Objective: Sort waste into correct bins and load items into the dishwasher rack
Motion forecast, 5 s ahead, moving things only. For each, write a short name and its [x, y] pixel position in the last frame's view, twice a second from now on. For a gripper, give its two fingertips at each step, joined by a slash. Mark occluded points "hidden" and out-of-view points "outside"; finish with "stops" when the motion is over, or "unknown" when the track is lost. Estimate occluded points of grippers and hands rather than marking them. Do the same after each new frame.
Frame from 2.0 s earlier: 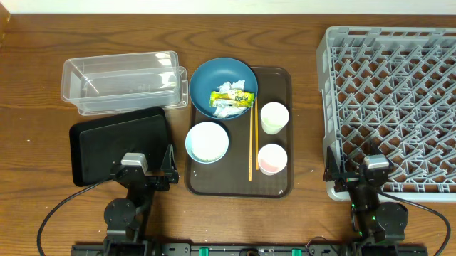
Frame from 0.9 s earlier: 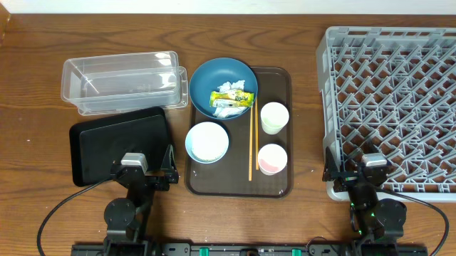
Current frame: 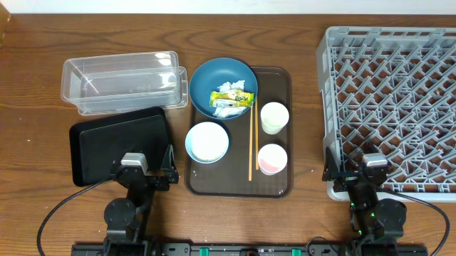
pink cup: [272, 159] [272, 159] [272, 159] [272, 159] [272, 159] [272, 159] [268, 162] [259, 149] [254, 128] [261, 132] [271, 135]
robot's left gripper: [135, 146]/[170, 146] [136, 154]/[170, 152] [135, 167]/[173, 161] [148, 149]/[182, 144] [206, 144]/[235, 148] [240, 158]/[265, 166] [255, 162]/[257, 162] [241, 143]/[242, 143] [244, 131]/[245, 130] [249, 134]/[250, 133] [263, 138]/[263, 138]
robot's right gripper: [328, 148]/[366, 143] [332, 147]/[372, 143] [335, 152]/[375, 151] [337, 151]/[378, 149] [338, 152]/[380, 151] [339, 152]/[381, 151] [339, 152]/[380, 152] [349, 152]/[389, 155] [292, 157]/[311, 134] [286, 156]/[291, 126] [278, 157]/[281, 125]

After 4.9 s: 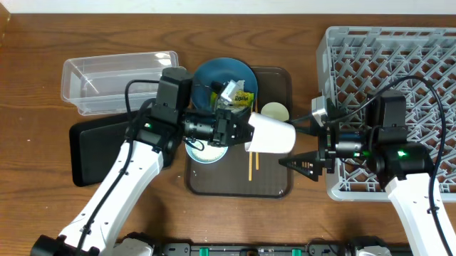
pink cup: [270, 134] [275, 136] [275, 134] [343, 133] [411, 133] [449, 142] [453, 155] [449, 159] hidden hidden hidden
robot's left gripper: [261, 136]/[261, 136] [266, 138]/[266, 137] [263, 135]/[269, 134] [203, 148]/[218, 146] [155, 147]/[172, 143] [154, 149]/[171, 145] [154, 150]/[171, 146] [154, 144]/[174, 140] [199, 121]/[218, 122] [247, 109]/[264, 113] [253, 114]/[268, 115]
robot's right gripper: [279, 160]/[281, 126] [279, 150]/[281, 127] [279, 147]/[283, 131] [312, 139]/[330, 135] [412, 121]/[435, 131] outside [453, 137]/outside [438, 108]/outside [361, 116]/[392, 126] [352, 122]/[383, 129] [352, 122]/[384, 129]

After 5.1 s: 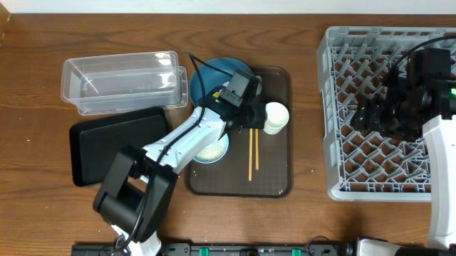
pale green cup: [274, 117] [266, 127] [259, 120] [253, 114] [253, 114] [252, 114] [284, 113] [380, 115] [442, 122] [436, 131] [429, 136]
robot's left gripper: [254, 116]/[265, 117] [250, 125]/[250, 125] [229, 110]/[229, 110] [240, 114]/[240, 113] [240, 114]/[241, 114] [240, 114]/[241, 113] [200, 138]/[215, 134] [153, 137]/[173, 135] [150, 141]/[170, 138] stops
robot's right gripper: [352, 122]/[384, 129] [354, 122]/[387, 128] [314, 115]/[336, 109] [274, 134]/[279, 112] [263, 133]/[265, 110] [260, 130]/[262, 115] [288, 122]/[302, 115] [395, 114]/[418, 121] [437, 121]/outside [425, 123]/[454, 144] [427, 114]/[452, 134]

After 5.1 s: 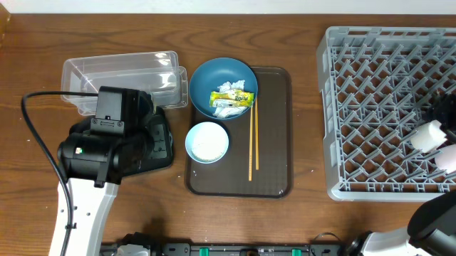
yellow snack wrapper: [232, 99] [232, 99] [232, 99] [232, 99] [232, 99] [233, 97] [230, 86] [228, 74] [179, 59] [160, 77] [149, 84]
robot's left gripper: [150, 141]/[170, 138] [149, 143]/[170, 141] [151, 128]/[176, 126] [195, 78]/[219, 87] [206, 80]/[225, 93] [212, 90]/[231, 103] [222, 102]/[225, 104] [216, 86]/[217, 86] [163, 61]/[166, 62] [149, 58]/[167, 60] [204, 75]/[222, 79]
robot's right gripper: [427, 117]/[449, 134] [367, 102]/[385, 110] [311, 120]/[334, 118] [314, 127]/[340, 125] [314, 129]/[340, 126] [314, 130]/[340, 127] stops

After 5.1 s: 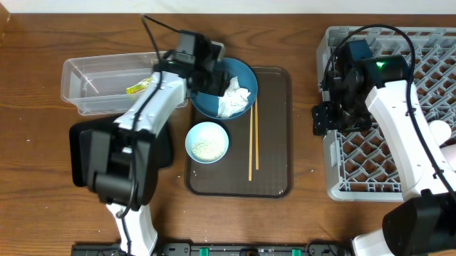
crumpled white napkin: [232, 97] [233, 98] [233, 98] [199, 86] [154, 71] [153, 75] [152, 79] stops
small light blue bowl: [207, 142] [207, 142] [207, 142] [207, 142] [207, 142] [207, 142] [207, 142] [207, 142] [207, 142] [207, 144] [195, 141]
white rice: [207, 146] [207, 146] [207, 146] [207, 146] [207, 146] [207, 146] [207, 146] [207, 146] [207, 146] [207, 148] [196, 146]
robot's left gripper: [212, 79]/[230, 84] [218, 92]/[230, 95] [222, 97]/[223, 97] [191, 69]/[192, 69] [130, 59]/[143, 58] [144, 87]/[162, 85] [188, 125]/[207, 125] [212, 142]/[230, 143] [219, 146]/[236, 148] [226, 149]/[228, 150] [225, 151]/[225, 151]

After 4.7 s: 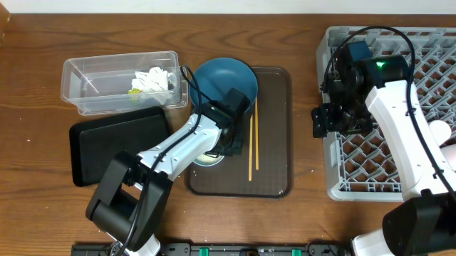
small light blue bowl: [207, 145] [187, 138] [165, 130] [147, 124] [142, 117] [136, 119] [135, 119] [149, 126] [191, 143] [214, 149] [227, 149]
white rice: [207, 149] [188, 143] [163, 136] [140, 132] [139, 146] stops
robot's left gripper: [226, 149]/[227, 149] [219, 148]/[219, 148] [173, 123]/[173, 122] [147, 113]/[148, 113] [133, 107]/[133, 106] [124, 107]/[124, 107] [123, 108]/[123, 108] [140, 113]/[139, 113] [198, 139]/[198, 139] [232, 147]/[233, 147] [234, 145]/[236, 145]

